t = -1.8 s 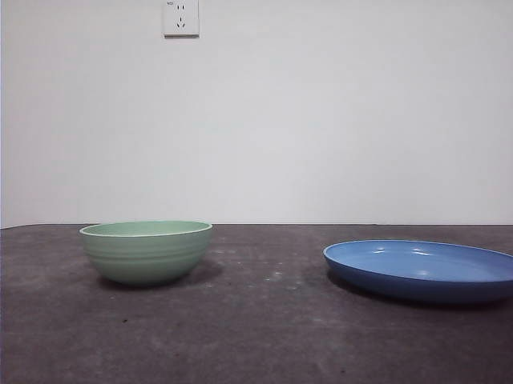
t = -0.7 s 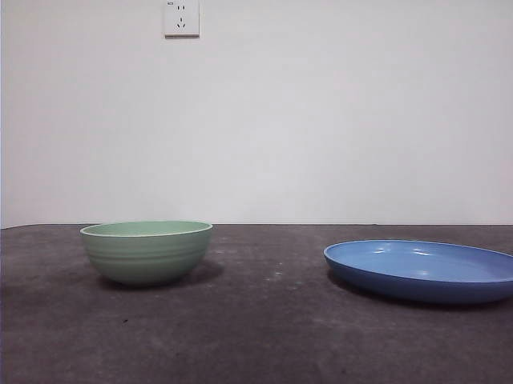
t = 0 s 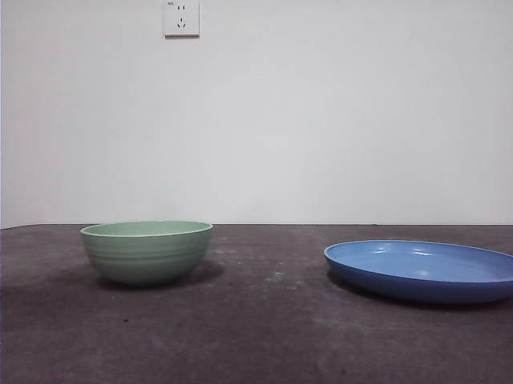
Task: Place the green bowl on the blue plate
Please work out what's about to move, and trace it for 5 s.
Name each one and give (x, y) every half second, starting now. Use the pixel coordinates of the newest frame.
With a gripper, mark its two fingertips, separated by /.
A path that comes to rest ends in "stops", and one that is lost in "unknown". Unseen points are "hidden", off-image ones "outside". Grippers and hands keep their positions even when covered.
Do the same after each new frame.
green bowl: (146, 253) (146, 253) (146, 253) (146, 253) (146, 253) (146, 253) (146, 253) (143, 252) (147, 252) (240, 181) (322, 150)
left gripper: outside outside outside (34, 97)/(90, 65) (69, 178)/(124, 164) (67, 233)/(121, 227) (79, 242)/(109, 239) (89, 241)/(99, 239) (95, 239)/(105, 238) (182, 176)/(191, 172) (262, 154)/(271, 149)

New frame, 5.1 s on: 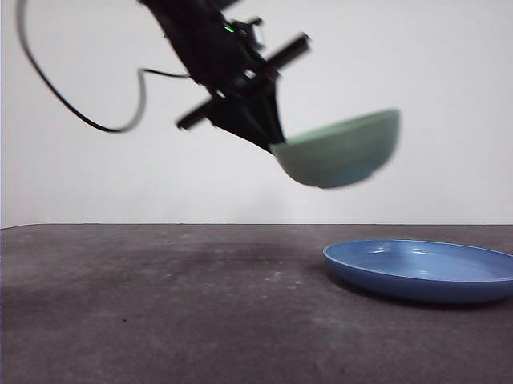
green bowl: (337, 150) (396, 209) (403, 237) (411, 249) stops
left gripper: (277, 155)/(286, 150) (334, 208)/(341, 204) (339, 231)/(347, 228) (342, 239)/(366, 231) (329, 237)/(367, 229) (278, 91)/(312, 74) (209, 41)/(241, 19) (148, 40)/(175, 3) (129, 38)/(153, 0) (123, 36)/(146, 0) (123, 36)/(146, 0)

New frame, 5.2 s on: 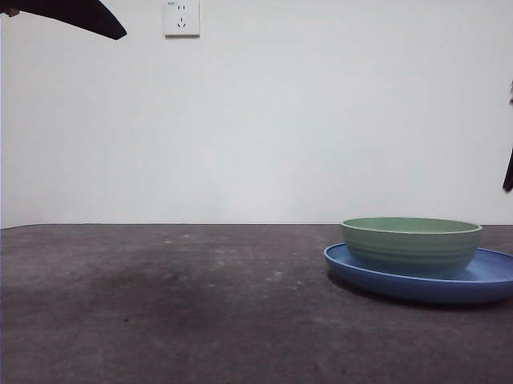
green bowl: (412, 249) (412, 249) (406, 243) (366, 177) (261, 182) (242, 245) (237, 249) stops
blue plate: (424, 272) (424, 272) (420, 266) (382, 198) (272, 207) (251, 270) stops
left gripper: (123, 36)/(146, 0) (124, 36)/(147, 0) (124, 36)/(147, 0) (124, 36)/(147, 0) (125, 35)/(147, 0) (125, 35)/(147, 0) (125, 35)/(147, 0) (125, 35)/(147, 0) (125, 35)/(147, 0) (124, 36)/(147, 0) (131, 16)/(140, 2)
right gripper: (506, 190)/(511, 206) (490, 264)/(511, 277) (498, 262)/(510, 268) (452, 201)/(462, 207) (349, 209)/(357, 214) (328, 268)/(339, 273) (335, 203)/(361, 220) (391, 94)/(422, 117) (453, 42)/(477, 71) (498, 36)/(509, 66) (492, 9)/(497, 21)

